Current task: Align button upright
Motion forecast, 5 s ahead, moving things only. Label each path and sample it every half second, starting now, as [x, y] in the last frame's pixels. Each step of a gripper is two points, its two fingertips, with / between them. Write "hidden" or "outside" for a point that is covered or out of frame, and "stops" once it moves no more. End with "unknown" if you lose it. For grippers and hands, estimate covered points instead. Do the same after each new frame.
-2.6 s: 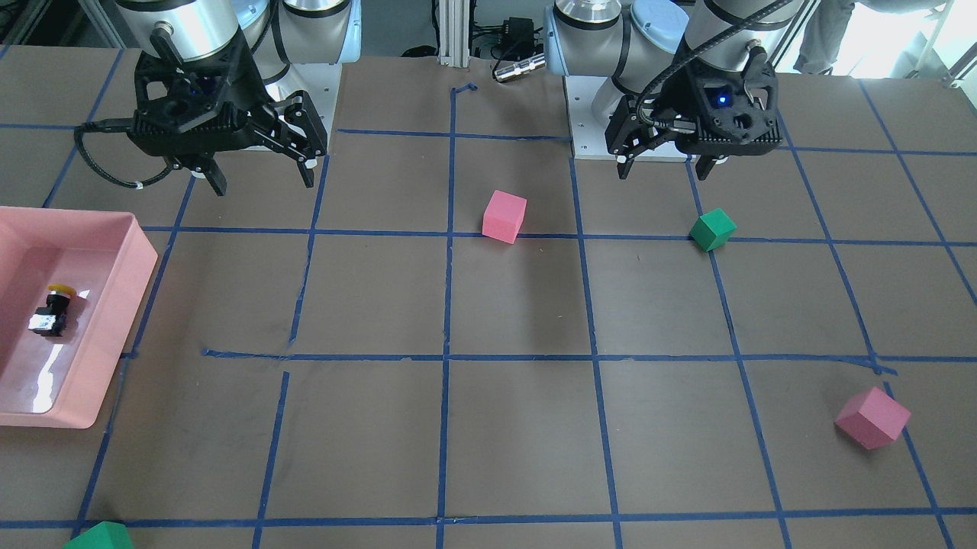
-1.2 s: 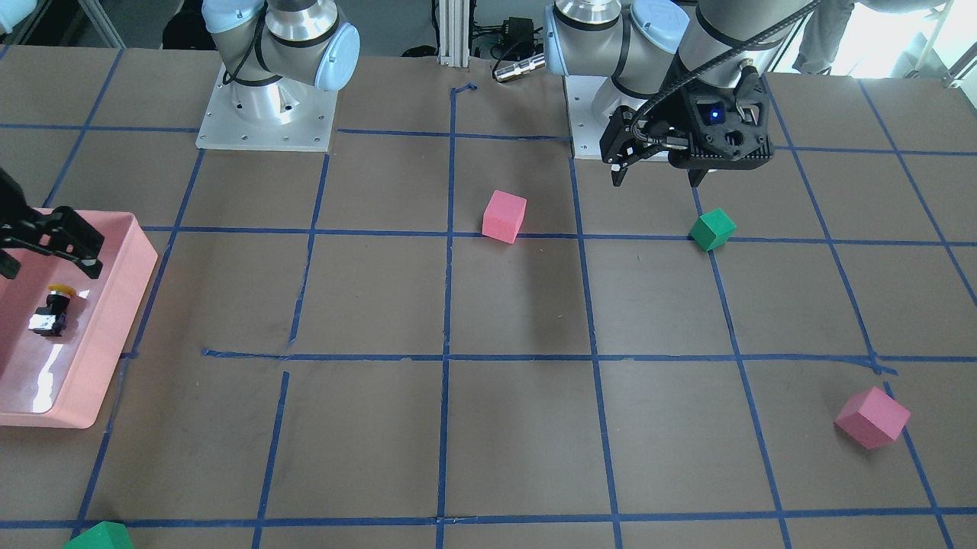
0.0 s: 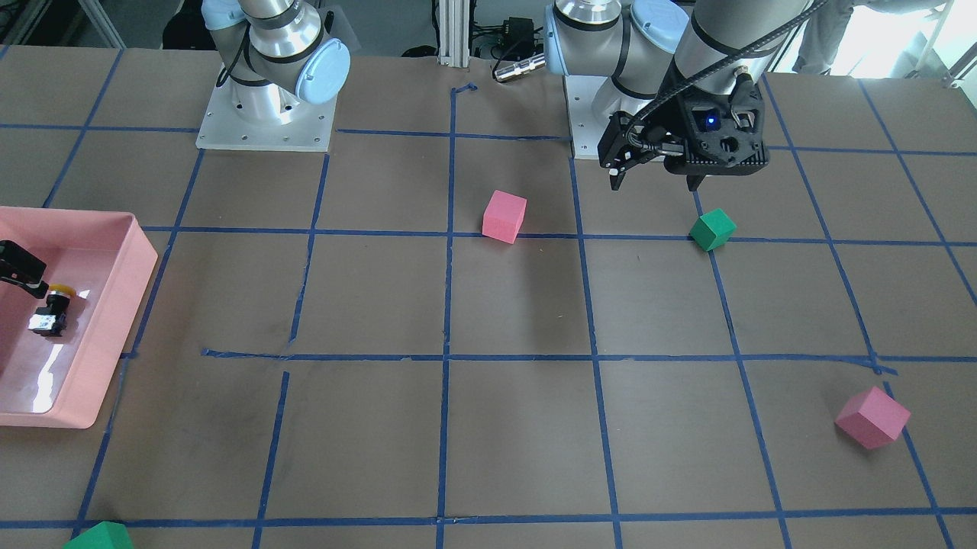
robot's left gripper: [687, 185]/[616, 185] [689, 187]/[618, 187] [691, 191]/[620, 191] [692, 191]/[621, 191] [692, 191]/[621, 191] [692, 190]/[621, 191] [692, 191]/[621, 191] [689, 191]/[618, 191] [690, 196]/[619, 196] [694, 213]/[623, 213] [696, 217]/[624, 217]
robot's right gripper: [44, 294]/outside [45, 299]/outside [49, 306]/outside [60, 313]/[2, 310] [68, 319]/[13, 315] [71, 319]/[16, 315] [77, 323]/[22, 320] [83, 325]/[29, 322] [81, 324]/[40, 321] [71, 321]/[47, 319] [48, 312]/[22, 310]

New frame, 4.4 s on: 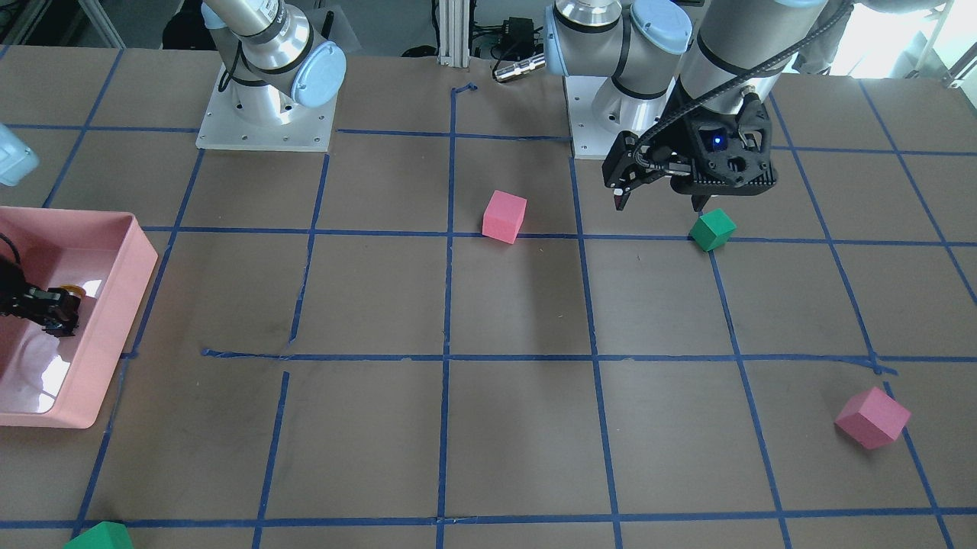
black push button with yellow cap: [63, 310] [53, 305] [96, 311] [144, 318] [192, 324] [311, 340] hidden hidden hidden hidden hidden
robot's right gripper: [73, 322]/[49, 321] [56, 315]/[31, 313] [21, 309]/outside [68, 314]/[35, 315] [207, 331]/[176, 330] [337, 349]/[310, 347] [418, 358]/[392, 356] [466, 354]/[441, 353] [474, 354]/[451, 353] [475, 355]/[451, 354] [482, 351]/[444, 350]

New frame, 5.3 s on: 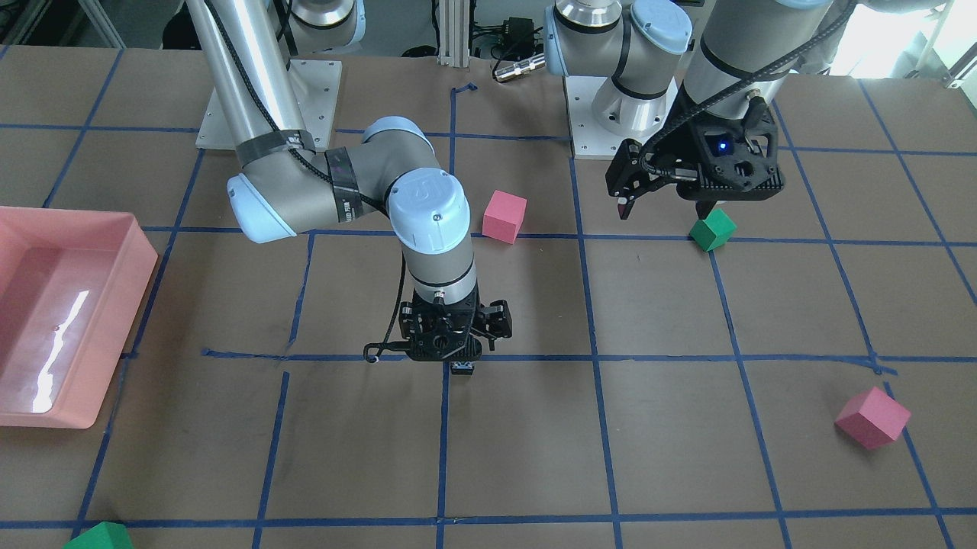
robot's left gripper: [696, 213]/[625, 214] [696, 213]/[625, 214] [696, 212]/[624, 213] [697, 211]/[625, 212] [697, 212]/[625, 212] [697, 211]/[626, 212] [700, 214]/[629, 216] [702, 216]/[631, 217] [703, 222]/[631, 224] [700, 251]/[629, 254] [662, 332]/[594, 337]
robot's right gripper: [489, 341]/[432, 342] [418, 308]/[354, 307] [337, 246]/[267, 245] [302, 216]/[226, 212] [294, 215]/[218, 211] [287, 222]/[210, 219] [275, 229]/[197, 226] stops

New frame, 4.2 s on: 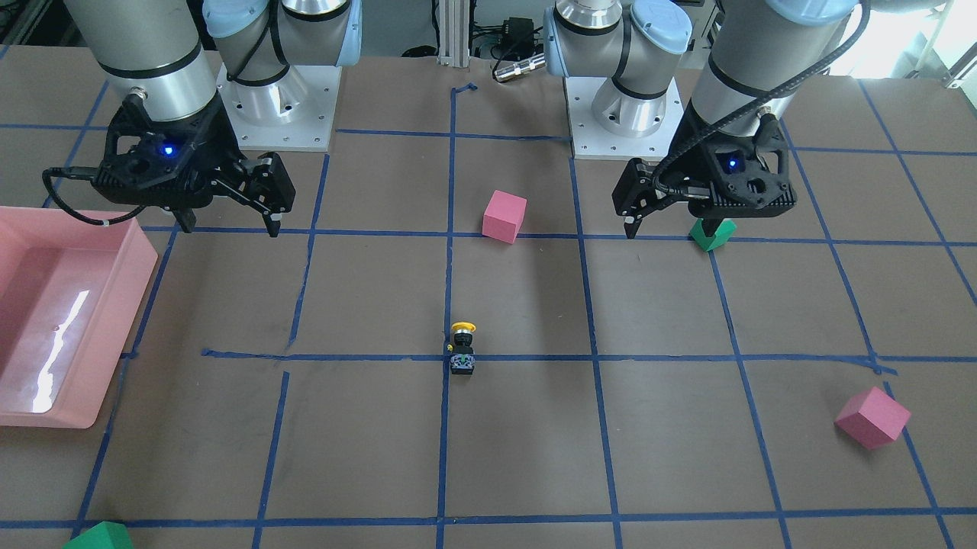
black push button with yellow cap: [461, 349] [461, 349] [461, 349] [461, 349] [461, 349] [461, 349] [462, 349] [468, 357] [482, 377] [479, 375] [459, 353]
robot's left gripper: [703, 232]/[631, 234] [689, 290]/[620, 294] [611, 354]/[545, 361] [516, 345]/[455, 347] [506, 326]/[448, 323] [495, 330]/[440, 327] [489, 341]/[439, 339] [473, 346]/[453, 345] [482, 371]/[461, 372] [489, 346]/[470, 355] [445, 326]/[434, 343]

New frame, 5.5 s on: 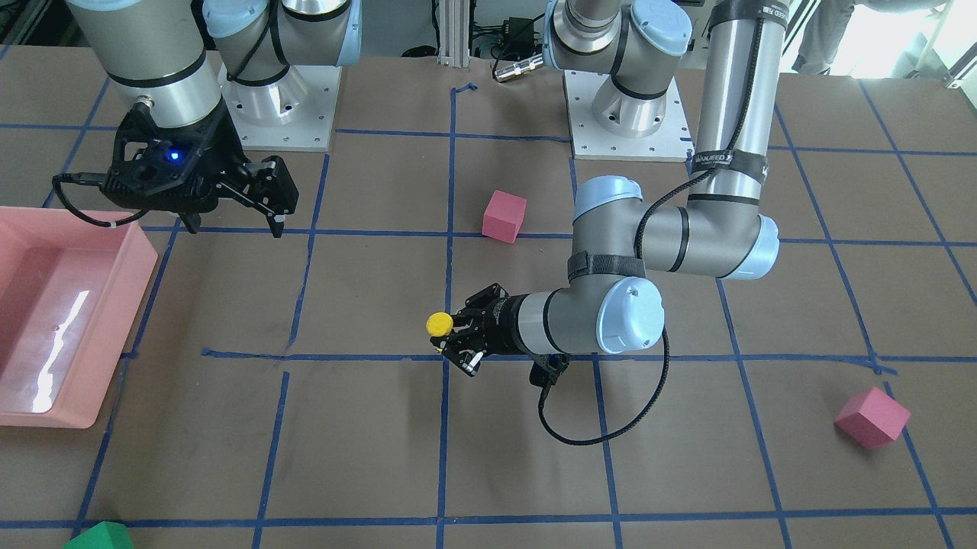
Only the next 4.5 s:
robot's left gripper: [444, 323]/[436, 340] [441, 321]/[432, 338] [445, 331]/[437, 349] [463, 322]/[440, 367] [505, 285]/[467, 332] [595, 231]/[532, 250] [687, 219]/[614, 220] [700, 219]/[626, 218] stops
robot's right gripper: [278, 231]/[202, 227] [277, 231]/[202, 227] [277, 231]/[202, 227] [277, 230]/[202, 227] [277, 231]/[202, 227] [277, 231]/[202, 227] [278, 231]/[202, 227] [278, 231]/[202, 227] [278, 223]/[201, 219] [298, 204]/[218, 203]

